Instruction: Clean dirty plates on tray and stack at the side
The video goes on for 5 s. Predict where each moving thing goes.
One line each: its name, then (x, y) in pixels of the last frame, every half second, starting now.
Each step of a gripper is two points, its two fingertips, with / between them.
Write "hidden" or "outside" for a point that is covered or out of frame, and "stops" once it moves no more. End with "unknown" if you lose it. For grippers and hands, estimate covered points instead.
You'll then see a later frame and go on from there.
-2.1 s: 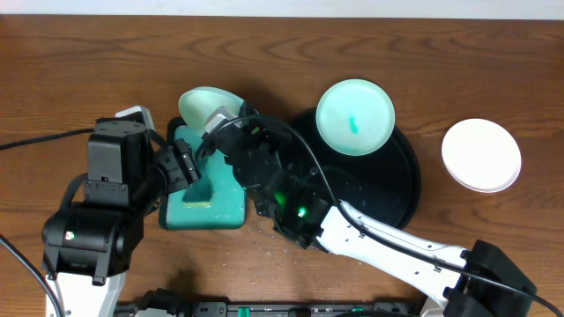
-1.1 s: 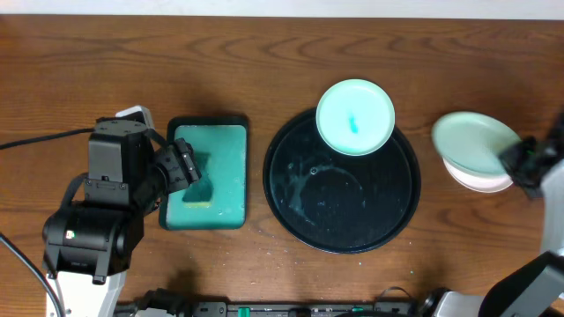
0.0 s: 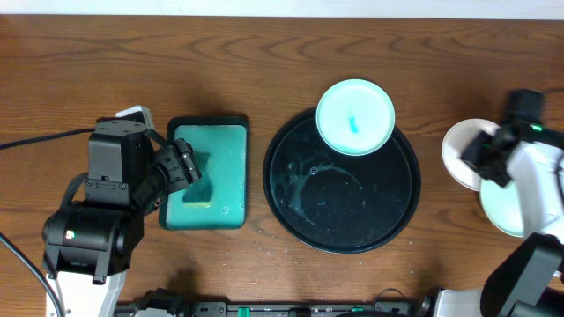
mint green plate: (520, 201) (520, 201) (519, 201) (517, 201) (515, 202) (516, 204) (518, 207) (520, 209) (518, 194) (489, 147) (475, 140)
white plate: (481, 155) (481, 155) (481, 155) (481, 155) (481, 155) (481, 155) (481, 155) (481, 155) (477, 149) (464, 137) (464, 137)
robot's right gripper: (479, 166)/(479, 166) (503, 165)/(515, 180) (487, 167)/(487, 168) (489, 167)/(490, 168) (483, 144)/(483, 144) (473, 157)/(485, 166) (475, 151)/(488, 162) (489, 171)/(497, 179) (487, 160)/(487, 160) (458, 127)/(458, 127) (425, 121)/(442, 123)

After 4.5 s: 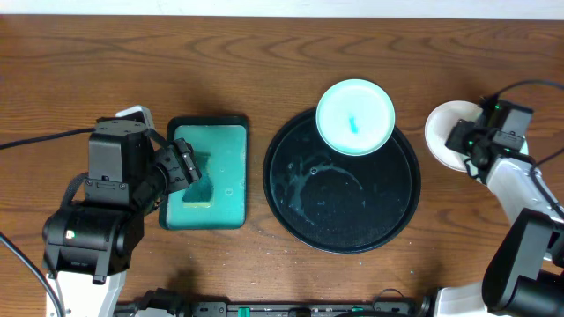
mint green plate: (490, 148) (476, 140) (465, 135) stops
mint green plate: (355, 117) (355, 117) (355, 118) (354, 121) (345, 175) (343, 188) stops
green and yellow sponge: (197, 179) (197, 179) (197, 179) (197, 179) (197, 179) (197, 179) (197, 179) (201, 180) (206, 177) (204, 177) (281, 148)
robot's left gripper: (151, 160)/(191, 148) (151, 160)/(191, 148) (151, 160)/(191, 148) (151, 160)/(191, 148) (151, 160)/(191, 148) (153, 163)/(192, 151) (176, 185)/(209, 174) (199, 185)/(202, 184) (208, 181)/(210, 180) (204, 183)/(206, 182) (281, 152)/(283, 152)
robot's right gripper: (461, 130)/(461, 130) (426, 121)/(444, 123) (382, 118)/(403, 120) (391, 121)/(391, 121) (385, 174)/(385, 174) (374, 185)/(383, 187) (385, 169)/(394, 170) (390, 170)/(397, 171) (389, 172)/(399, 174) (378, 186)/(382, 186) (377, 187)/(377, 187)

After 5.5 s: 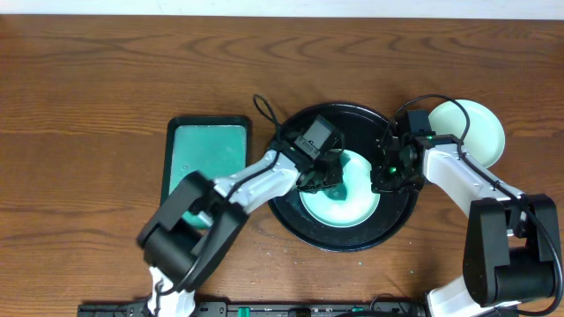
mint green plate: (339, 188) (336, 189) (334, 189) (332, 186) (331, 183) (330, 182) (330, 182) (330, 182) (325, 177) (286, 162) (214, 143)
green and yellow sponge: (335, 175) (337, 178) (336, 179) (325, 176) (313, 172) (293, 170) (269, 168) (234, 168) (202, 168) stops
robot's left gripper: (335, 182)/(336, 182) (310, 186)/(312, 186) (351, 197)/(353, 197) (321, 203)/(323, 202) (306, 178)/(308, 178) (347, 188)/(349, 188) (321, 201)/(323, 201) (215, 157)/(217, 157) (187, 167)/(211, 158) (154, 162)/(191, 150) (140, 173)/(181, 162)
robot's right gripper: (374, 188)/(374, 188) (370, 189)/(370, 189) (370, 189)/(370, 189) (370, 190)/(370, 190) (365, 192)/(365, 192) (367, 191)/(367, 191) (367, 191)/(367, 191) (367, 191)/(367, 191) (367, 187)/(367, 187) (315, 121)/(315, 121) (245, 115)/(245, 115)

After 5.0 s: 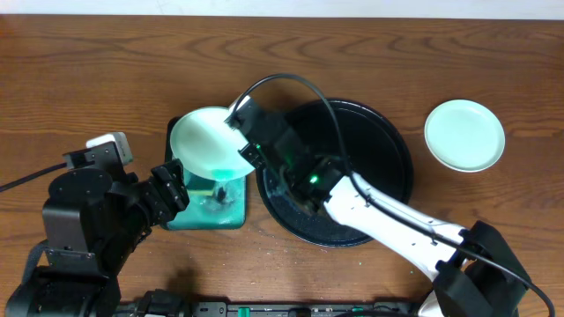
mint green plate: (214, 144) (208, 132) (206, 125) (208, 122) (209, 120) (213, 120) (268, 120) (421, 114) (463, 125) (464, 134) (464, 134)
robot's right gripper: (246, 117)/(246, 117) (241, 107)/(241, 107) (238, 100)/(238, 100) (231, 99)/(231, 99) (230, 98)/(230, 98) (244, 95)/(244, 95) (301, 102)/(301, 102) (459, 126)/(459, 126) (508, 142)/(515, 153) (425, 103)/(445, 117) (364, 154)/(392, 137)

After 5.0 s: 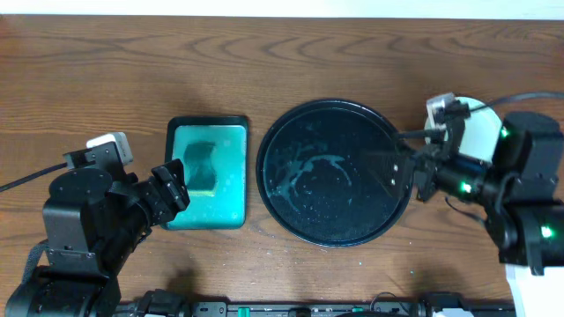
robot's left gripper: (140, 174)/(181, 163) (140, 174)/(181, 163) (140, 174)/(181, 163) (140, 174)/(181, 163) (140, 174)/(181, 164) (159, 142)/(201, 147) (158, 177)/(197, 181) stops
robot's right gripper: (364, 157)/(394, 138) (401, 194)/(454, 175) (397, 186)/(443, 184) (396, 182)/(441, 179) stops

